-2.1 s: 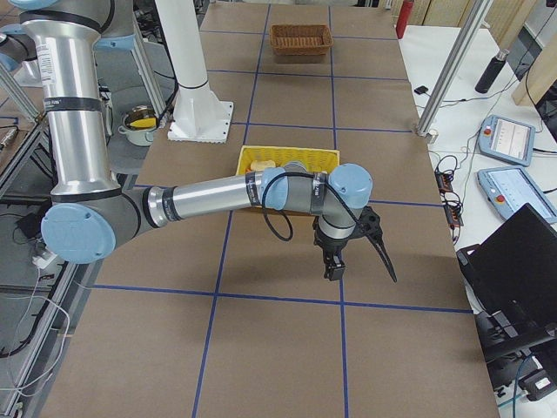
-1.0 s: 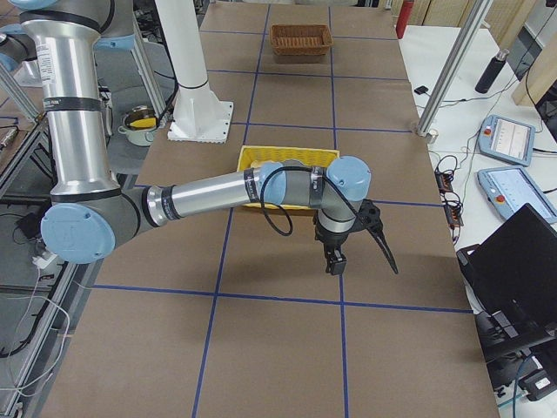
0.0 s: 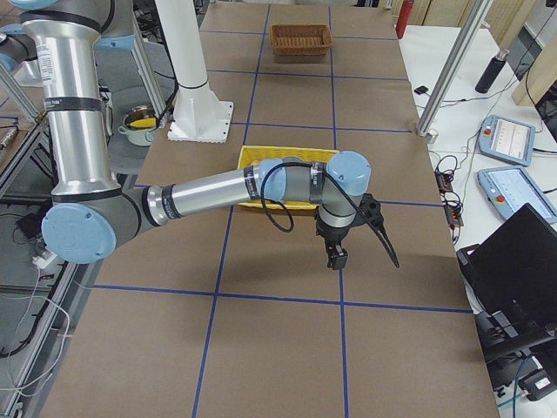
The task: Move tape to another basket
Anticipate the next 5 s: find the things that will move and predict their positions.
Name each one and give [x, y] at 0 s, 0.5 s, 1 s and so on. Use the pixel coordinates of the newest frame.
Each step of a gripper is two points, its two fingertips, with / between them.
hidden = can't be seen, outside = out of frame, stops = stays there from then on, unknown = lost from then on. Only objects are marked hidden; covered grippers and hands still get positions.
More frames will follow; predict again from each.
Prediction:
yellow tape roll: [295, 168] [295, 168] [295, 168] [295, 168] hidden hidden hidden hidden hidden hidden [297, 97]
robot's right gripper: [320, 233]/[331, 263] [317, 226]/[328, 256] [314, 224]/[323, 254] [306, 215]/[314, 244] [312, 188]/[317, 212] [306, 161]/[309, 181] [297, 166]/[300, 182] [294, 176]/[296, 186] [295, 176]/[296, 181] [303, 151]/[304, 156] [295, 111]/[295, 115]

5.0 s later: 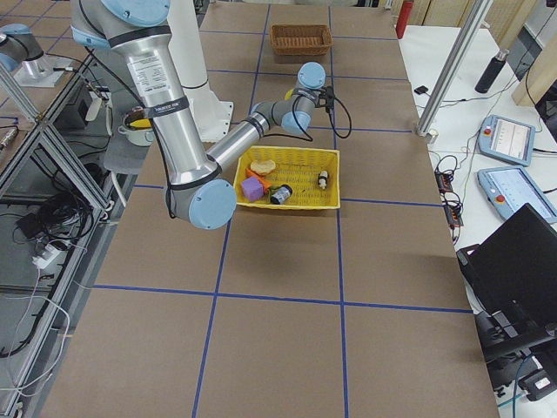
yellow tape roll: [297, 98] [292, 81] [287, 65] [285, 56] [285, 55] [287, 54] [288, 51] [286, 47] [283, 46] [278, 44] [277, 41]
robot's left gripper: outside outside outside [316, 4]/[310, 2] [317, 23]/[314, 21] [312, 37]/[310, 32] [305, 43]/[310, 34] [293, 43]/[300, 26] [285, 38]/[292, 19] [281, 37]/[288, 18] [278, 36]/[285, 18]
robot's right gripper: [295, 111]/[295, 116] [284, 87]/[283, 92] [283, 72]/[282, 77] [282, 68]/[282, 73] [284, 67]/[283, 73] [285, 64]/[284, 69] [286, 63]/[285, 68] [284, 58]/[283, 63] [280, 56]/[279, 60] [275, 53]/[274, 58] [274, 50]/[273, 55]

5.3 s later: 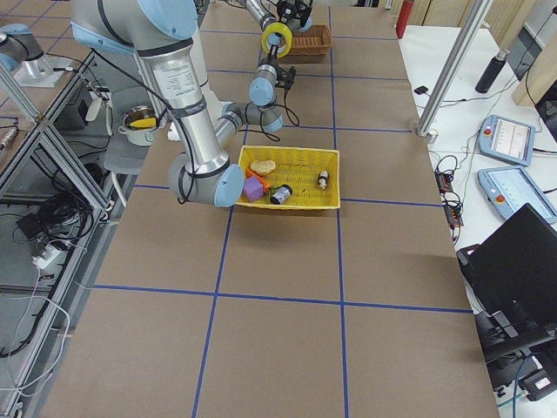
yellow tape roll: [277, 40] [276, 39] [275, 37] [287, 35] [302, 33] [311, 28] [315, 21] [318, 15] [309, 26] [304, 34] [305, 37]
robot's left gripper: [277, 34]/[283, 17] [277, 29]/[280, 22] [277, 27]/[278, 22] [283, 27]/[285, 22] [296, 28]/[297, 24] [319, 18]/[319, 15] [325, 11]/[324, 11] [316, 16]/[316, 16] [307, 27]/[308, 28] [301, 35]/[302, 36] [301, 39]/[302, 40]
robot's right gripper: [274, 49]/[273, 54] [275, 49]/[273, 54] [278, 42]/[272, 61] [286, 47]/[282, 68] [297, 71]/[297, 94] [327, 102]/[330, 126] [337, 150]/[345, 173] [330, 189]/[340, 212] [314, 200]/[322, 225] [308, 206]/[315, 231] [308, 206]/[315, 231]

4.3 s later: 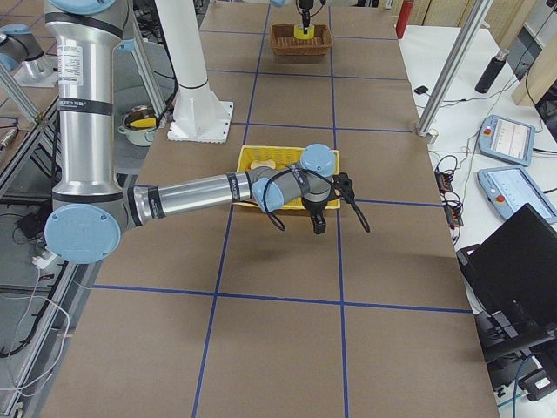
robot's left gripper: [303, 33]/[303, 34] [301, 37]/[301, 39] [303, 41]/[303, 43] [303, 41]/[303, 44] [307, 30]/[306, 37] [312, 6]/[308, 15] outside/[306, 5] stops
robot's right gripper: [309, 205]/[317, 229] [308, 206]/[315, 231] [307, 206]/[315, 231] [308, 205]/[315, 230] [309, 201]/[316, 226] [313, 208]/[320, 234] [313, 230]/[323, 257] [314, 229]/[324, 257] [312, 230]/[322, 257] [311, 228]/[321, 256] [314, 225]/[323, 252]

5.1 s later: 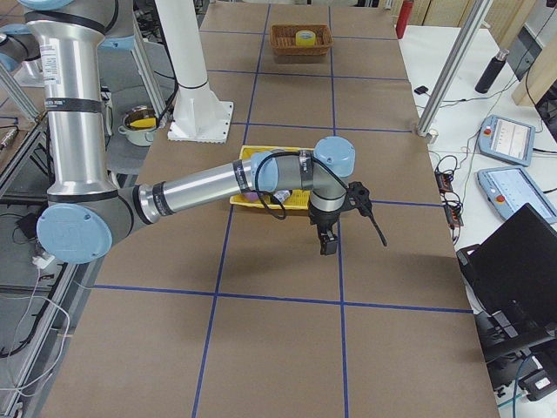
robot's left gripper: outside/[306, 5] outside/[305, 5] outside/[303, 5] outside/[304, 5] outside/[308, 6] [318, 2]/[314, 9] stops
robot's right gripper: [314, 225]/[324, 252] [312, 226]/[322, 253] [308, 228]/[314, 256] [309, 229]/[315, 257] [308, 233]/[315, 260] [311, 235]/[320, 261] [311, 236]/[320, 262] [312, 234]/[321, 259] stops

